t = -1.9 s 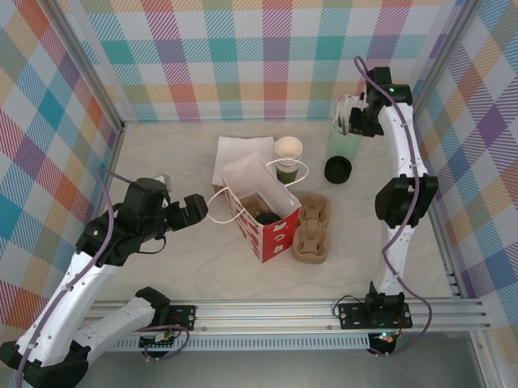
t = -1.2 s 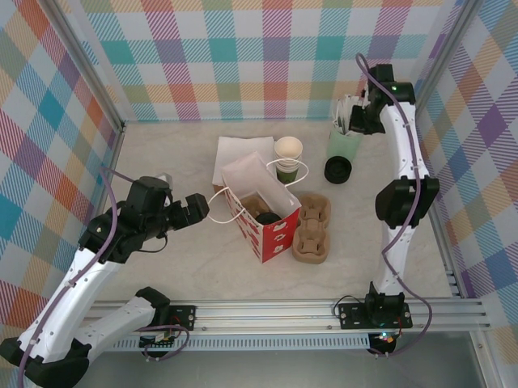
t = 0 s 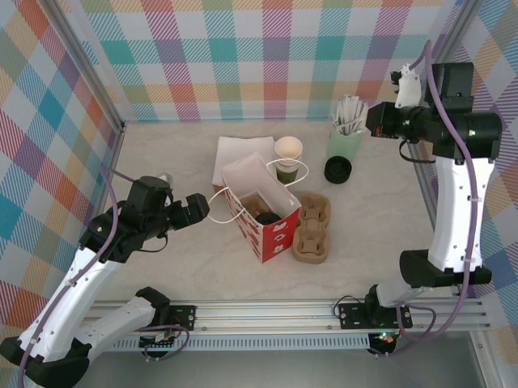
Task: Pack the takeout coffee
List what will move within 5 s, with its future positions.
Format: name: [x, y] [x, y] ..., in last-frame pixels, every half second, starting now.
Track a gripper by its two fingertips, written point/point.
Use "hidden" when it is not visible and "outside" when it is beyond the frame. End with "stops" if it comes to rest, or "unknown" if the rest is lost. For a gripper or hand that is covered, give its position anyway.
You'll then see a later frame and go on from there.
paper-wrapped straw: [353, 122] [320, 141] [284, 156] [262, 171] [256, 183] [251, 187] [260, 201] [267, 213] stops
robot's left gripper: [173, 215]/[203, 204] [173, 215]/[203, 204] [173, 215]/[203, 204] [173, 215]/[203, 204] [173, 215]/[202, 204] [172, 215]/[202, 204] [172, 215]/[201, 204] [168, 214]/[197, 202] [171, 212]/[200, 201] [171, 208]/[199, 194] [170, 195]/[189, 176]
robot's right gripper: [367, 118]/[367, 118] [335, 135]/[335, 135] [303, 146]/[303, 146] [271, 159]/[271, 159] [262, 171]/[262, 171] [255, 171]/[260, 170] [259, 165]/[268, 164] [276, 159]/[292, 154] [292, 179]/[319, 170] [302, 194]/[330, 187] [304, 195]/[332, 188]

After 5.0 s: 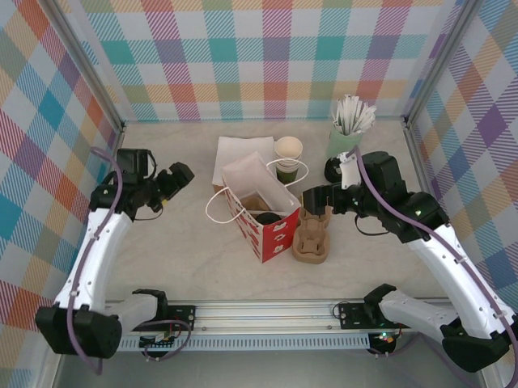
white paper napkin: [244, 162] [244, 162] [244, 162] [244, 161] [244, 160] [244, 160] [242, 158] [229, 152] [208, 144] [209, 135] [217, 140]
robot's left gripper: [169, 195]/[189, 177] [186, 185]/[202, 170] [202, 178]/[214, 167] [213, 178]/[222, 170] [215, 173]/[221, 168] [218, 175]/[221, 172] [218, 171]/[219, 171] [208, 146]/[208, 146] [192, 117]/[192, 117] [193, 109]/[194, 109] [210, 122]/[210, 122]
robot's right gripper: [304, 195]/[332, 188] [304, 196]/[332, 189] [304, 196]/[332, 189] [304, 198]/[332, 191] [303, 199]/[331, 192] [303, 199]/[331, 192] [304, 198]/[333, 191] [305, 196]/[334, 190] [303, 178]/[331, 165] [277, 153]/[299, 130] [239, 163]/[253, 131]

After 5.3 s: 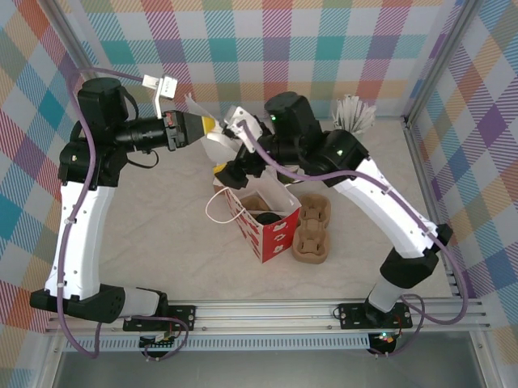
white paper napkin: [220, 141] [226, 146] [244, 154] [262, 168] [268, 184] [263, 191] [256, 190] [255, 194] [257, 200] stops
robot's left gripper: [214, 123]/[214, 123] [212, 121]/[213, 121] [186, 120]/[203, 124] [165, 167]/[189, 169] [160, 187]/[185, 186] [161, 190]/[186, 187] [159, 192]/[184, 189] [159, 193]/[184, 191] stops
robot's right gripper: [216, 168]/[233, 135] [228, 147]/[229, 146] [257, 146]/[257, 146] [268, 167]/[268, 167] [273, 184]/[273, 183] [266, 191]/[266, 191] [255, 185]/[255, 185] [256, 191]/[256, 191] [252, 200]/[254, 198] [247, 201]/[256, 190] [247, 195]/[261, 179]

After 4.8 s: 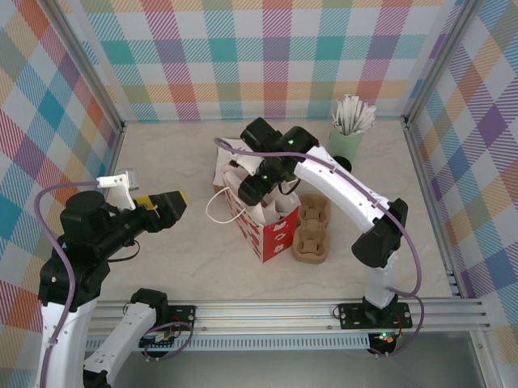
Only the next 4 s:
robot's left gripper: [159, 196]/[185, 192] [163, 200]/[188, 195] [148, 212]/[177, 202] [136, 213]/[167, 204] [144, 217]/[175, 212] [151, 214]/[181, 209] [154, 205]/[183, 201] [166, 198]/[194, 197] [165, 190]/[192, 188]
robot's right gripper: [247, 199]/[259, 185] [261, 181]/[282, 162] [322, 172]/[355, 164] [355, 183]/[390, 185] [356, 197]/[386, 202] [347, 193]/[375, 194] [341, 189]/[368, 189] stops

